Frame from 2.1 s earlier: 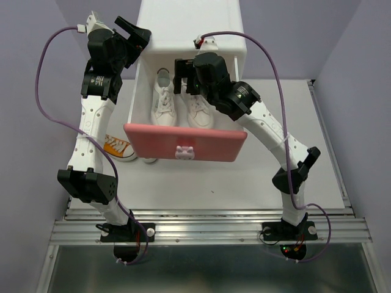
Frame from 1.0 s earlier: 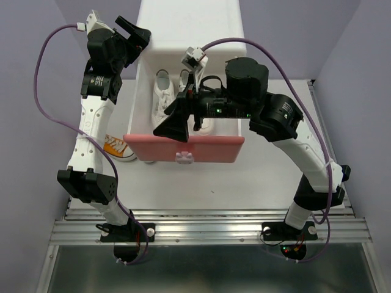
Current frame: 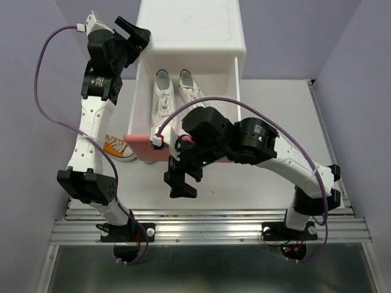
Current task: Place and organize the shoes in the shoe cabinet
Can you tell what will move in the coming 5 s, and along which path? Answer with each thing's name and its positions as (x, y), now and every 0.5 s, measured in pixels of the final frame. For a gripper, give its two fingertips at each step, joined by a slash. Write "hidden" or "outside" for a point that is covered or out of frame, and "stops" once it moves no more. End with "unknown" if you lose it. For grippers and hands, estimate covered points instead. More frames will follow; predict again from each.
dark pink drawer: (185, 114) (185, 110) (190, 83) (189, 78) (188, 78) (187, 78) (189, 76) stops
white sneaker: (164, 103) (164, 98) (168, 62) hidden hidden hidden hidden hidden hidden hidden hidden
white sneaker: (195, 104) (195, 98) (193, 63) hidden hidden hidden hidden hidden hidden hidden hidden
robot's left gripper: (135, 50)/(149, 34) (134, 48)/(147, 31) (134, 47)/(148, 31) (133, 47)/(148, 32) (134, 45)/(149, 32) (122, 45)/(137, 35) (135, 45)/(150, 35) stops
robot's right gripper: (169, 193)/(172, 165) (161, 174)/(172, 147) (173, 95)/(194, 78) (179, 100)/(198, 85) (189, 123)/(206, 108) (173, 90)/(197, 83) (181, 75)/(205, 74) (202, 82)/(223, 80) (204, 123)/(224, 117) (184, 128)/(205, 123) (183, 118)/(196, 117)

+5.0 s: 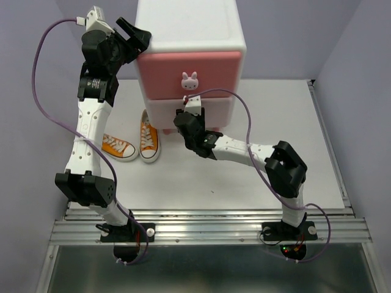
light pink drawer: (190, 114) (191, 133) (192, 143) stops
orange sneaker: (150, 137) (150, 137) (150, 137) (150, 137) (150, 137) (150, 137) (150, 137) (150, 137) (150, 137) (129, 119) (126, 114)
robot's left gripper: (136, 45)/(151, 34) (136, 45)/(152, 34) (134, 45)/(150, 33) (135, 43)/(153, 31) (117, 42)/(134, 27) (101, 53)/(116, 37) (124, 129)/(137, 116) (135, 131)/(149, 121) (145, 131)/(146, 131) (123, 115)/(123, 114) (118, 108)/(118, 108)
robot's right gripper: (183, 118)/(196, 117) (182, 164)/(196, 161) (185, 191)/(207, 185) (194, 173)/(217, 167) (242, 105)/(263, 115) (247, 103)/(267, 114) (249, 103)/(270, 115) (248, 108)/(270, 118) (252, 109)/(273, 120) (255, 111)/(277, 122) (259, 114)/(281, 125)

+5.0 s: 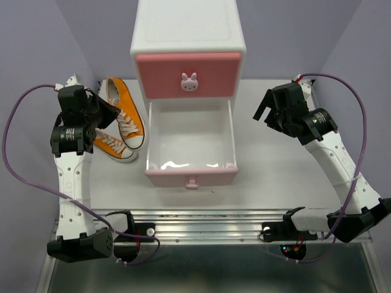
orange sneaker: (126, 114) (140, 122) (154, 128) (175, 136) (187, 139) (192, 140) stops
robot's left gripper: (118, 108)/(118, 108) (133, 121)/(133, 121) (146, 124)/(146, 123) (167, 133)/(168, 132) (181, 134)/(181, 134) (187, 136)/(188, 136) (186, 138)/(191, 136) (183, 120)/(201, 110) (141, 121)/(159, 106) (106, 137)/(118, 119) (102, 140)/(113, 126)
robot's right gripper: (259, 114)/(281, 125) (258, 116)/(280, 126) (255, 118)/(278, 125) (256, 126)/(280, 132) (256, 132)/(279, 138) (256, 132)/(279, 138) (256, 132)/(278, 139) (258, 129)/(281, 138) (258, 126)/(281, 134) (251, 125)/(274, 132) (249, 117)/(271, 125)

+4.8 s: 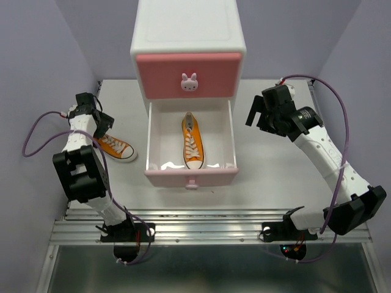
orange sneaker: (112, 145) (112, 145) (112, 146) (102, 115) (139, 114) (164, 118) (171, 126) (172, 139) stops
robot's left gripper: (100, 142)/(111, 126) (103, 143)/(114, 130) (108, 139)/(108, 139) (94, 105)/(94, 105) (140, 105)/(140, 105) (163, 112)/(164, 111) (168, 120)/(169, 120) (169, 135)/(170, 134) (171, 139)/(173, 139) (175, 136)/(177, 136) (172, 135)/(174, 135)
robot's right gripper: (250, 121)/(273, 128) (250, 113)/(272, 121) (251, 114)/(274, 122) (253, 115)/(275, 124) (253, 116)/(276, 123) (252, 117)/(276, 123) (254, 120)/(278, 127) stops

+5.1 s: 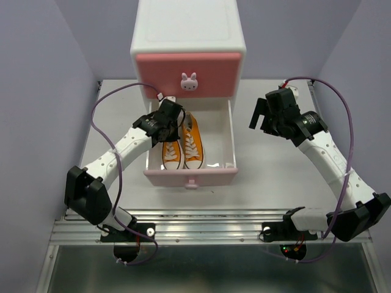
light pink drawer: (192, 143) (190, 143) (189, 142) (189, 142) (189, 142) (189, 142) (189, 142) (189, 142) (189, 142) (187, 137) (188, 123)
orange sneaker: (192, 141) (192, 141) (191, 140) (191, 140) (191, 140) (191, 140) (191, 140) (191, 140) (191, 140) (190, 132) (192, 112)
orange sneaker: (172, 140) (172, 140) (172, 140) (172, 140) (172, 140) (172, 140) (172, 140) (172, 140) (172, 140) (171, 130) (172, 110)
robot's left gripper: (172, 135)/(173, 135) (172, 134)/(173, 134) (172, 133)/(174, 133) (165, 133)/(182, 132) (150, 114)/(173, 109) (155, 129)/(178, 127) (191, 161)/(214, 168) (186, 206)/(209, 214) (181, 198)/(204, 197) (174, 170)/(197, 170) (176, 131)/(197, 124)
robot's right gripper: (254, 123)/(277, 129) (255, 123)/(278, 130) (256, 123)/(279, 129) (260, 114)/(283, 121) (243, 49)/(268, 51) (205, 29)/(225, 25) (200, 34)/(222, 26) (203, 37)/(225, 29) (204, 37)/(227, 29) stops

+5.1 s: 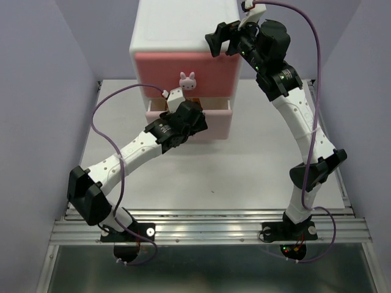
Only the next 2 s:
robot's left gripper: (180, 127)/(201, 120) (182, 119)/(199, 106) (181, 122)/(195, 106) (131, 111)/(146, 92) (102, 126)/(116, 106)
robot's right gripper: (206, 38)/(230, 29) (211, 40)/(234, 34) (211, 40)/(234, 35) (242, 29)/(263, 38) (276, 79)/(295, 90)

